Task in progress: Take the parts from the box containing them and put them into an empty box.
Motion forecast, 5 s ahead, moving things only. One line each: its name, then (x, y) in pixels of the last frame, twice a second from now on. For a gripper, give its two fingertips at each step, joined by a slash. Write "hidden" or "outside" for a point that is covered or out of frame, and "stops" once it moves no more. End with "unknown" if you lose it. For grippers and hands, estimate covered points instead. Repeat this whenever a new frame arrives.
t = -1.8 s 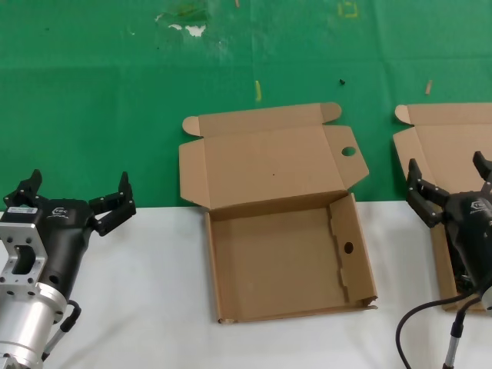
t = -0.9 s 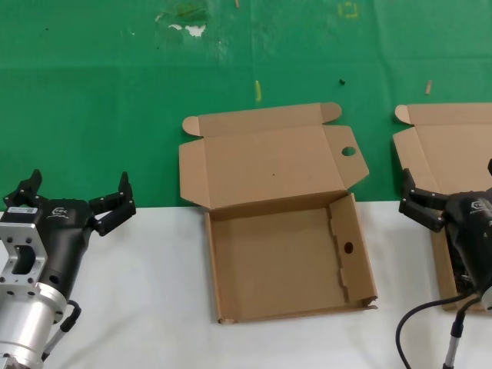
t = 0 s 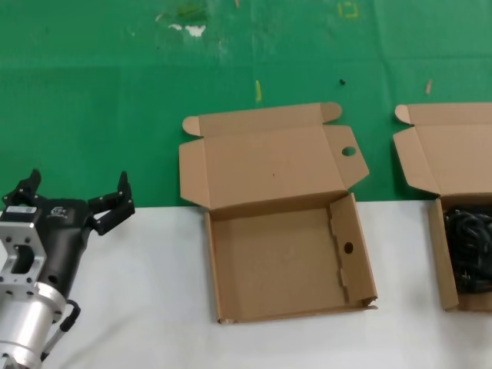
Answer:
bundled black power cable: (478, 238) (478, 238) (478, 238) (478, 238) (478, 237) (481, 229) (484, 203) (437, 206) (325, 229) (283, 244) (270, 261)
right gripper: outside outside outside outside outside outside outside (440, 214)/(447, 204) (328, 238)/(335, 228) (281, 252)/(292, 234) (277, 264)/(298, 226)

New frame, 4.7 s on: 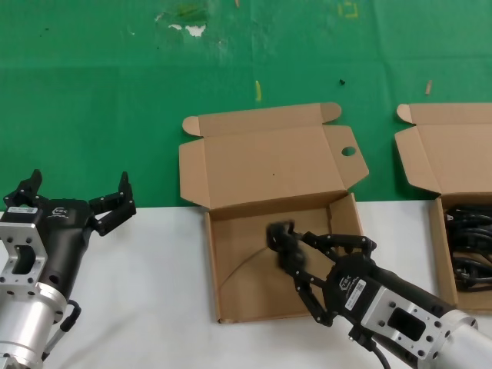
bundled black power cable: (285, 248) (260, 271) (247, 289) (234, 308) stops
right gripper: (280, 254)/(293, 233) (274, 270)/(302, 221) (273, 240)/(319, 182) (272, 209)/(336, 143) (290, 164)/(369, 108) (328, 138)/(416, 98) (376, 143)/(465, 121) (399, 156)/(486, 145) (405, 160)/(490, 151) stops

